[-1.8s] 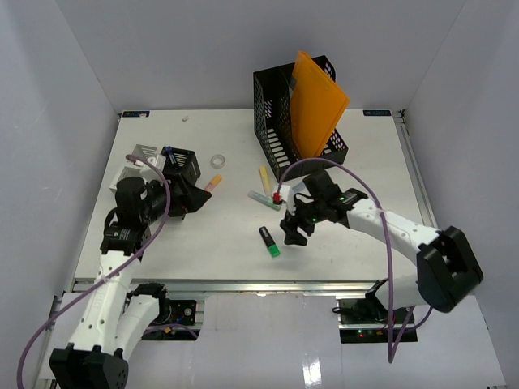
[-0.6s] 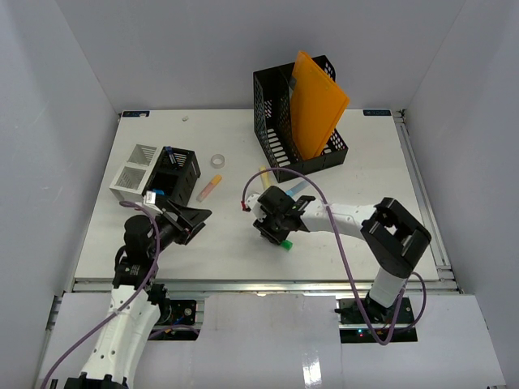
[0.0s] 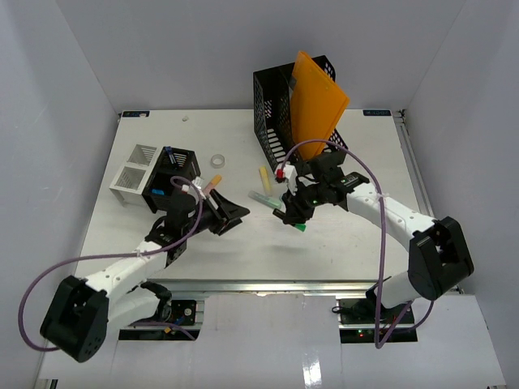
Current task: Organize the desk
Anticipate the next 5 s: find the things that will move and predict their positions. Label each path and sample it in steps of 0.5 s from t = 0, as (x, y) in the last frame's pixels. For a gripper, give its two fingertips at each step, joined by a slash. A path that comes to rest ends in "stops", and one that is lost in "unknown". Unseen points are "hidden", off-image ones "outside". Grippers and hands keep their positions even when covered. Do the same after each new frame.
black marker with green cap: (293, 221) (293, 218) (293, 216) (273, 216) (182, 174) (158, 178) hidden hidden hidden hidden hidden
robot's left gripper: (242, 219)/(249, 210) (271, 208)/(278, 201) (281, 205)/(283, 204) (269, 206)/(271, 205) (178, 165)/(182, 164) (148, 164)/(151, 163) (146, 171)/(169, 160) (193, 163)/(212, 164) (217, 178)/(230, 183) (212, 175)/(225, 182) (213, 178)/(223, 183)
robot's right gripper: (284, 221)/(286, 215) (285, 217)/(287, 211) (286, 216)/(289, 210) (288, 222)/(293, 201) (311, 220)/(317, 199) (314, 218)/(321, 197) stops

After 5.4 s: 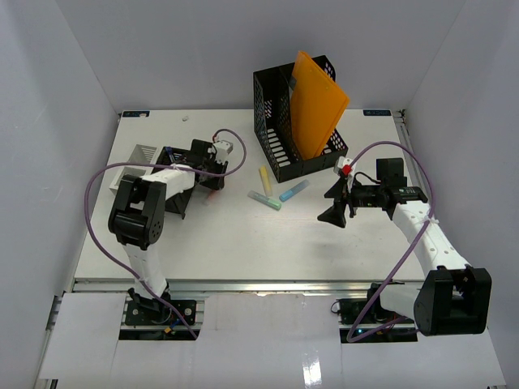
orange highlighter: (214, 192) (243, 216) (263, 208) (279, 196) (283, 186) (287, 176) (290, 174) hidden hidden (296, 176) (247, 162)
robot's left gripper: (218, 184)/(223, 186) (251, 208)/(254, 209) (280, 205)/(281, 207) (283, 181)/(284, 183) (284, 169)/(286, 171) (290, 164)/(292, 166) (286, 163)/(294, 169) (288, 159)/(305, 163) (295, 165)/(304, 166) (297, 166)/(302, 168) (236, 145)/(243, 145)
robot's right gripper: (317, 217)/(323, 196) (313, 247)/(310, 221) (293, 224)/(293, 205) (283, 218)/(283, 200) (278, 199)/(282, 184) (279, 189)/(281, 184) (282, 189)/(284, 185) (287, 186)/(291, 182) (291, 186)/(295, 181) (284, 196)/(298, 176) (308, 212)/(317, 189)

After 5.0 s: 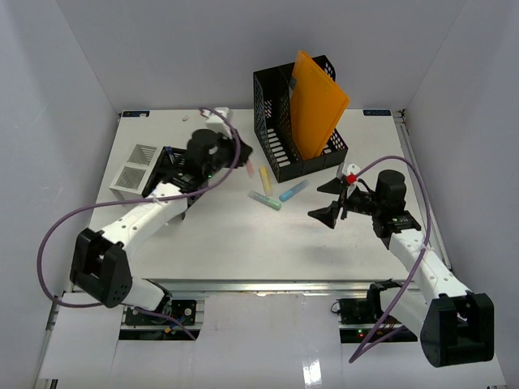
orange highlighter: (247, 162) (169, 148) (140, 147) hidden hidden hidden hidden hidden (138, 161) stops
pale green highlighter: (264, 200) (264, 200) (264, 200) (264, 200) (264, 200) (264, 200) (264, 200) (263, 203) (267, 203) (275, 199) (276, 201)
robot's left gripper: (246, 149)/(252, 149) (144, 126)/(150, 124) (129, 132)/(135, 129) (131, 145)/(144, 139) (132, 149)/(154, 138) (183, 178)/(196, 176) (195, 184)/(203, 187) (197, 184)/(204, 186) (230, 196)/(241, 196) (254, 200)/(267, 190) (270, 193)/(273, 191)
robot's right gripper: (307, 212)/(315, 189) (313, 213)/(321, 188) (314, 213)/(322, 187) (316, 213)/(324, 188) (306, 215)/(314, 194) (269, 210)/(274, 188) (270, 215)/(277, 194) (270, 213)/(274, 203) (275, 220)/(277, 215) (284, 211)/(286, 206) (284, 212)/(286, 207)

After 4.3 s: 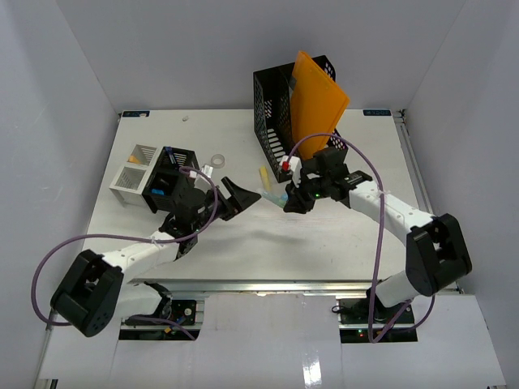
pale green highlighter: (274, 199) (275, 201) (271, 199) (192, 156) (144, 149) (144, 150) hidden hidden hidden hidden hidden
robot's left gripper: (246, 202)/(259, 194) (268, 196)/(275, 190) (271, 190)/(273, 189) (184, 139)/(188, 137) (132, 137)/(136, 136) (131, 135)/(136, 133) (129, 149)/(149, 137) (177, 167)/(193, 166) (193, 177)/(203, 181) (195, 178)/(204, 181) (197, 181)/(204, 186)
robot's right gripper: (283, 210)/(285, 205) (283, 214)/(285, 209) (285, 218)/(291, 198) (301, 219)/(304, 198) (304, 220)/(307, 199) (304, 220)/(308, 199) (301, 212)/(311, 196) (286, 215)/(290, 193) (294, 216)/(282, 195) (296, 200)/(286, 180) (295, 198)/(292, 192)

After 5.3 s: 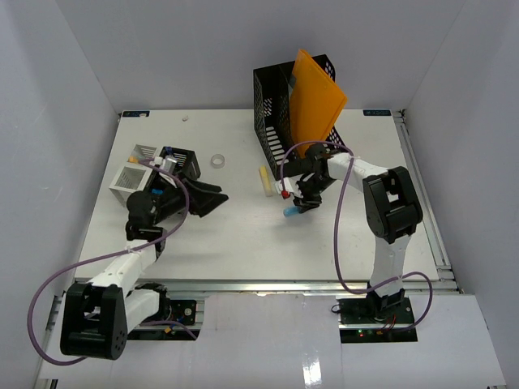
blue highlighter: (300, 207) (294, 203) (295, 199) (285, 195) (246, 183) (154, 160) (142, 155) (146, 155) stops
robot's left gripper: (220, 187)/(227, 195) (255, 197)/(265, 193) (276, 189)/(286, 183) (284, 187)/(288, 185) (245, 171)/(250, 170) (136, 140)/(142, 138) (131, 136)/(137, 134) (131, 141)/(153, 132) (233, 147)/(248, 143) (255, 171)/(271, 168) (254, 176)/(269, 174)
robot's right gripper: (300, 213)/(297, 207) (290, 206)/(291, 201) (288, 198)/(290, 193) (287, 201)/(291, 189) (296, 206)/(303, 186) (313, 208)/(319, 189) (314, 208)/(320, 188) (314, 208)/(320, 187) (317, 206)/(324, 186) stops

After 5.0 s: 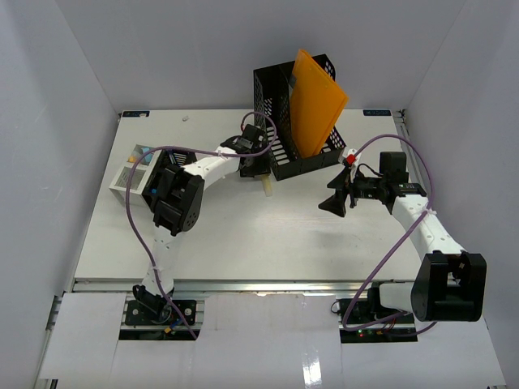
yellow highlighter: (265, 181) (265, 181) (236, 193) (234, 194) (234, 194) (233, 195) (165, 135) (138, 133) (135, 137) (136, 148) (141, 157)
robot's left gripper: (254, 176)/(268, 174) (252, 173)/(264, 173) (248, 176)/(251, 176) (239, 179)/(255, 185) (239, 188)/(251, 199) (239, 186)/(244, 190) (161, 118)/(168, 118) (129, 123)/(135, 120) (126, 129)/(132, 127) (129, 138)/(135, 135) (130, 144)/(151, 135)

